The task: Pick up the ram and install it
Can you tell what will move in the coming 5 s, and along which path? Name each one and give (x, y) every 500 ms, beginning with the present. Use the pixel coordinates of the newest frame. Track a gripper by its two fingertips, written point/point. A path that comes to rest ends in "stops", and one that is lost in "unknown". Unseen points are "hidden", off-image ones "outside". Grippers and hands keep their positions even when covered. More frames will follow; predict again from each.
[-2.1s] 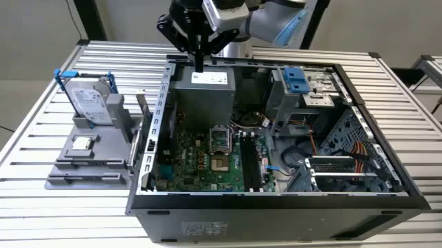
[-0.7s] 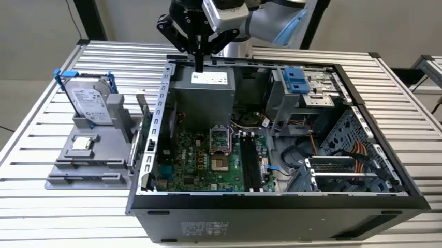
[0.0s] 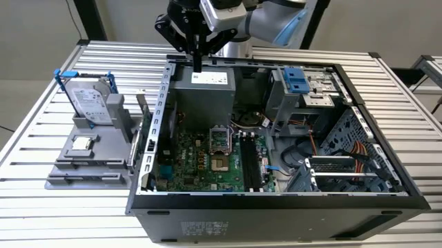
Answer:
gripper: (198, 69)/(198, 69) (195, 69)/(195, 69) (192, 69)/(192, 69) (189, 69)/(189, 69) (186, 69)/(186, 69) (182, 69)/(182, 69) (179, 68)/(179, 68) (175, 68)/(175, 68) (171, 68)/(171, 68) (167, 68)/(167, 68) (164, 68)/(164, 68)

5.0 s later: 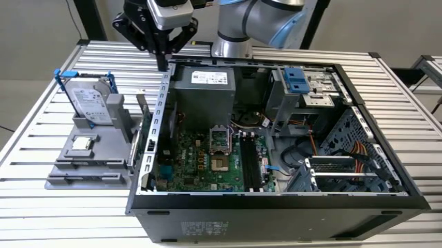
gripper: (164, 68)/(164, 68) (161, 68)/(161, 68) (158, 68)/(158, 68) (154, 68)/(154, 68) (150, 68)/(150, 68) (146, 68)/(146, 68) (142, 67)/(142, 67) (137, 67)/(137, 67) (134, 67)/(134, 67) (131, 67)/(131, 67) (128, 67)/(128, 67)

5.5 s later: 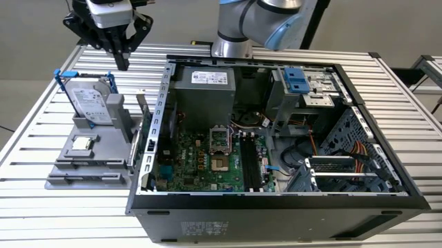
gripper: (124, 67)/(124, 67) (121, 67)/(121, 67) (118, 67)/(118, 67) (114, 67)/(114, 67) (111, 67)/(111, 67) (108, 66)/(108, 66) (105, 66)/(105, 66) (101, 66)/(101, 66) (98, 66)/(98, 66) (94, 66)/(94, 66) (90, 66)/(90, 66)

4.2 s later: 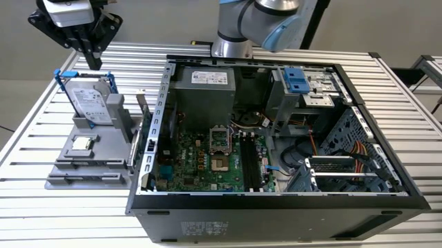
gripper: (96, 66)/(96, 66) (92, 66)/(92, 66) (88, 66)/(88, 66) (85, 66)/(85, 66) (81, 66)/(81, 66) (78, 66)/(78, 66) (75, 66)/(75, 66) (71, 66)/(71, 66) stops

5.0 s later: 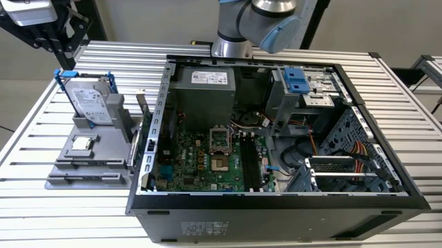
gripper: (70, 66)/(70, 66) (69, 66)/(69, 66) (69, 66)/(69, 66) (69, 68)/(69, 68) (67, 70)/(67, 70) (66, 72)/(66, 72) (65, 75)/(65, 75) (63, 77)/(63, 77) (62, 79)/(62, 79) (61, 82)/(61, 82) (59, 84)/(59, 84)

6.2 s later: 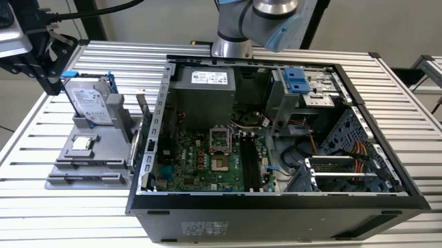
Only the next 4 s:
gripper: (55, 90)/(55, 90) (54, 93)/(54, 93) (53, 96)/(53, 96) (51, 98)/(51, 98) (50, 101)/(50, 101) (48, 103)/(48, 103) stops

